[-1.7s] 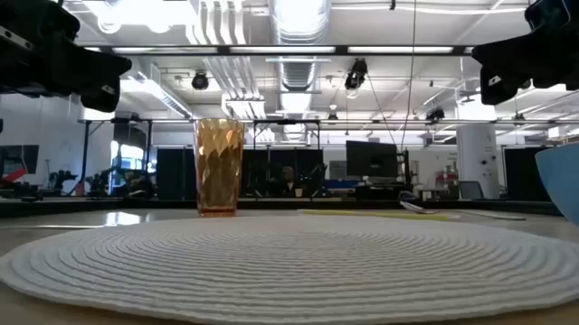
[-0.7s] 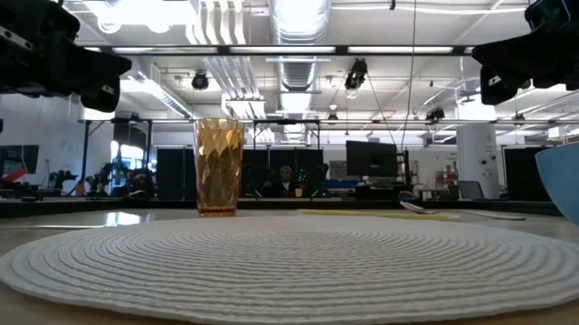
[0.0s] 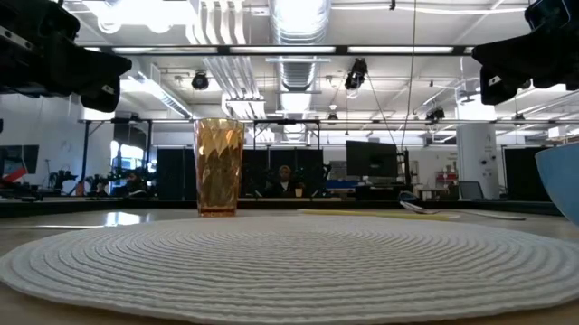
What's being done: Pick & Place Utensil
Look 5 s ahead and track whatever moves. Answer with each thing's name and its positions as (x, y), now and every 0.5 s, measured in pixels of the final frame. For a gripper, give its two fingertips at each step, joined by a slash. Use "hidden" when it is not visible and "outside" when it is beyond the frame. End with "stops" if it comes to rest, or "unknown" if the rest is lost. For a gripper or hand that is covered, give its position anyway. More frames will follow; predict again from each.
robot's right gripper: (473, 53)/(472, 54) (473, 53)/(472, 54) (473, 53)/(472, 54) (473, 46)/(473, 46) (474, 39)/(471, 42) outside/(466, 10) outside (506, 9)/(478, 29) (532, 81)/(495, 97) (557, 128)/(511, 141) (560, 157)/(513, 167)

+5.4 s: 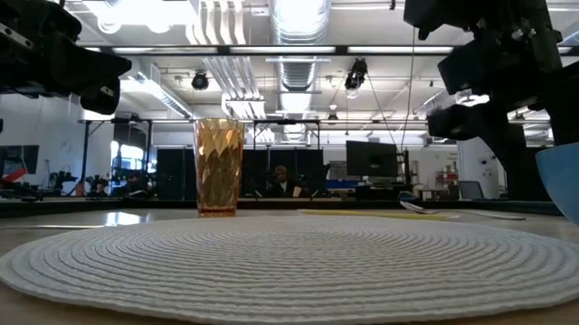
light blue bowl: (568, 182) (568, 179) (565, 154) (503, 51) (390, 6) (322, 30) (316, 79) (299, 121) (285, 152) (292, 176) (303, 185)
robot's right gripper: (569, 179)/(527, 185) (557, 172)/(554, 173) (561, 164)/(561, 164) (451, 48)/(451, 48) outside (342, 57)/(342, 57) (347, 110)/(347, 110) (341, 140)/(341, 140) (328, 146)/(329, 146) (338, 161)/(338, 161) (344, 168)/(344, 168)

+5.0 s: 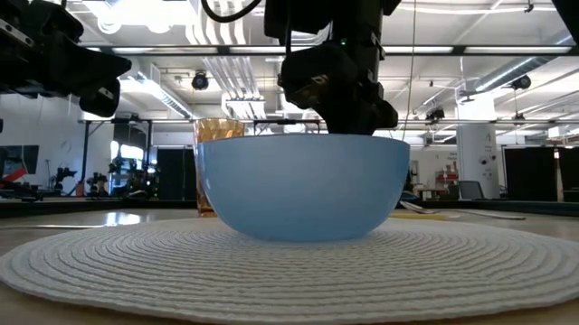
robot's left gripper: (125, 74)/(125, 74) (125, 74)/(125, 74) (125, 73)/(125, 73) (137, 73)/(127, 60) (145, 35)/(136, 19) (156, 0)/outside (177, 8)/(175, 0) (204, 75)/(198, 69) (214, 99)/(206, 94) (210, 113)/(203, 107) (207, 119)/(200, 113)
robot's right gripper: (344, 168)/(344, 168) (341, 168)/(345, 169) (331, 115)/(340, 124) (344, 11)/(345, 25) outside outside outside outside outside stops

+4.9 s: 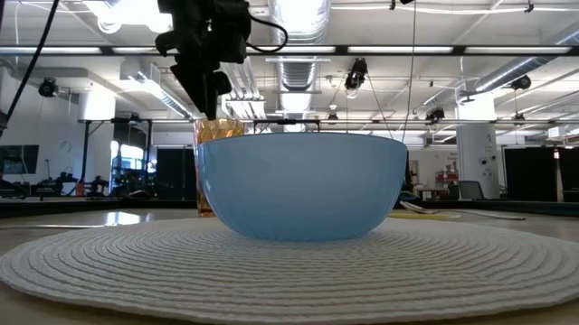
amber faceted tumbler: (218, 166) (215, 166) (210, 167) (192, 148) (158, 139) (135, 149) (138, 157) stops
robot's left gripper: (207, 116)/(200, 110) (203, 132)/(196, 128) (198, 132)/(198, 132) (181, 102)/(181, 102) (134, 95)/(134, 95) (122, 107)/(122, 107) (124, 111)/(123, 110) (126, 112)/(121, 110) (131, 114)/(115, 107) (142, 76)/(127, 65) (163, 24)/(150, 8)

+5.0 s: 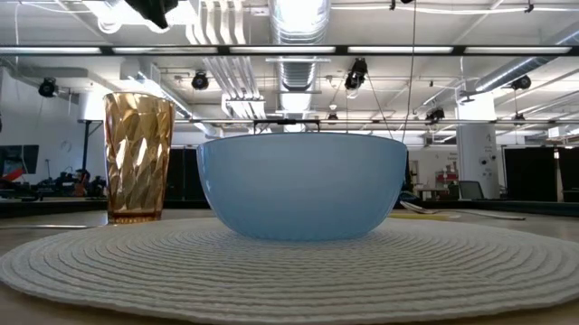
robot's left gripper: (163, 24)/(150, 8) (194, 31)/(183, 14) (181, 16)/outside (163, 0)/outside stops
robot's right gripper: outside/(404, 1) (414, 5)/(411, 15) (436, 59)/(433, 68) (415, 106)/(421, 114) (388, 92)/(395, 100) (419, 160)/(422, 162) (429, 197)/(432, 196) (427, 218)/(429, 216) (431, 224)/(432, 222) (436, 226)/(437, 225) (438, 226)/(438, 226)

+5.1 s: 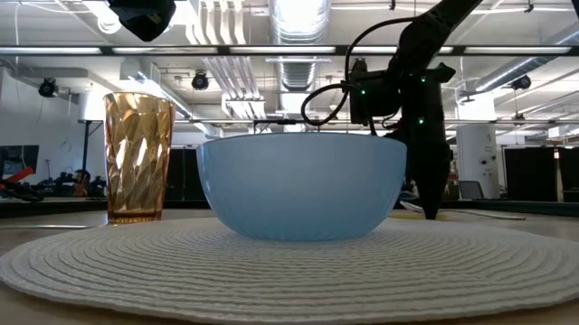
yellow plastic knife: (380, 215) (380, 207) (373, 152) (367, 98) (362, 45) (360, 13) hidden hidden hidden hidden hidden
robot's left gripper: (163, 1)/outside (163, 0)/outside (163, 1)/outside (185, 9)/outside outside outside outside outside outside outside outside
robot's right gripper: (438, 226)/(438, 226) (430, 209)/(430, 209) (421, 177)/(421, 177) (405, 111)/(405, 111) (378, 56)/(378, 56) outside outside outside outside outside (276, 1)/(276, 1)

